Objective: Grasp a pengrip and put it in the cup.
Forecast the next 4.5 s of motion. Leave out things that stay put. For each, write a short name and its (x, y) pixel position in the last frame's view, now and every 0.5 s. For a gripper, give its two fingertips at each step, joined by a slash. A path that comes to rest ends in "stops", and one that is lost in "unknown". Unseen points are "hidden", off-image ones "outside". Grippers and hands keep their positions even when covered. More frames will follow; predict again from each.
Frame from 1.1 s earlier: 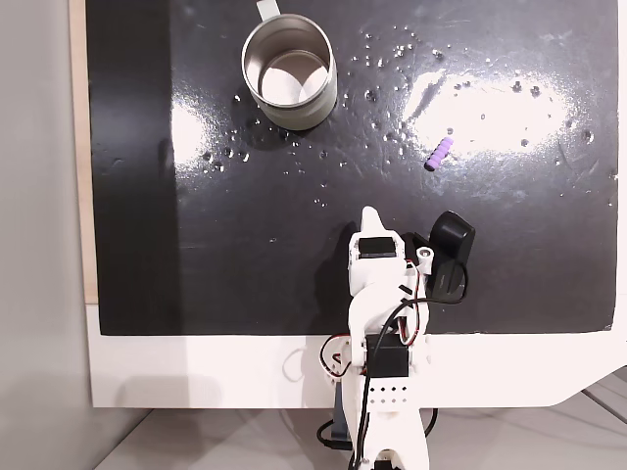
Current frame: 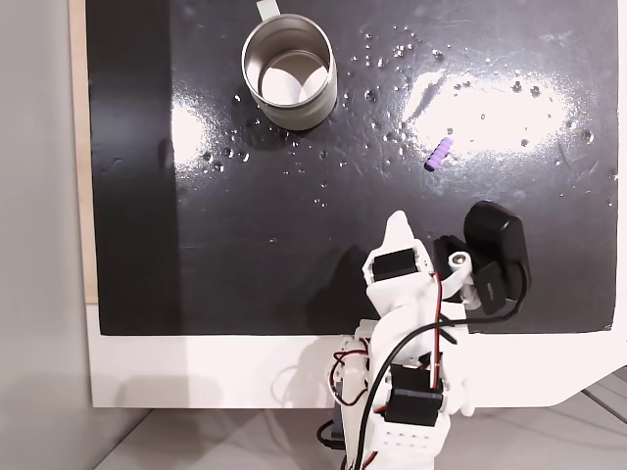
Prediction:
gripper: (409, 223)/(408, 220) (442, 206)/(423, 173) (457, 179)/(433, 150) (470, 163)/(447, 136) (460, 160)/(438, 135) (450, 163)/(433, 146) (451, 161)/(451, 161) (451, 113)/(451, 112) (344, 70)/(344, 70) (286, 75)/(286, 75)

